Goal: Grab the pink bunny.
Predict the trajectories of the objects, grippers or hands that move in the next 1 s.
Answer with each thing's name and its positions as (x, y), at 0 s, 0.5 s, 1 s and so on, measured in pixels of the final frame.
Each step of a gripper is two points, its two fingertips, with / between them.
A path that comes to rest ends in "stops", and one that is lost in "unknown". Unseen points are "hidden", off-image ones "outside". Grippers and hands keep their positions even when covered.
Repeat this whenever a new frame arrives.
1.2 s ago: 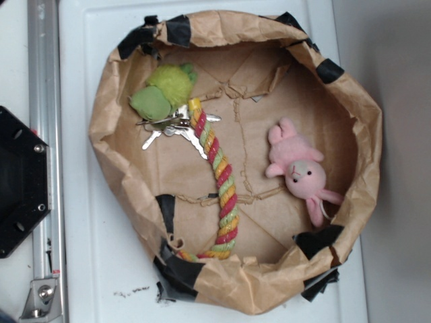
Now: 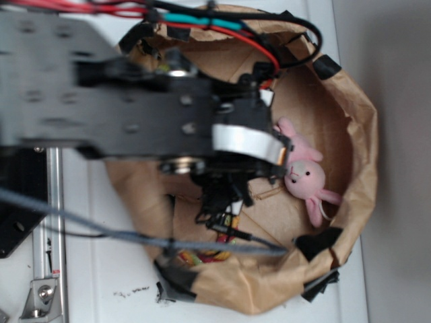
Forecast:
robot's right gripper: (249, 110)/(233, 178) (303, 114)/(268, 168) (322, 144)/(290, 185)

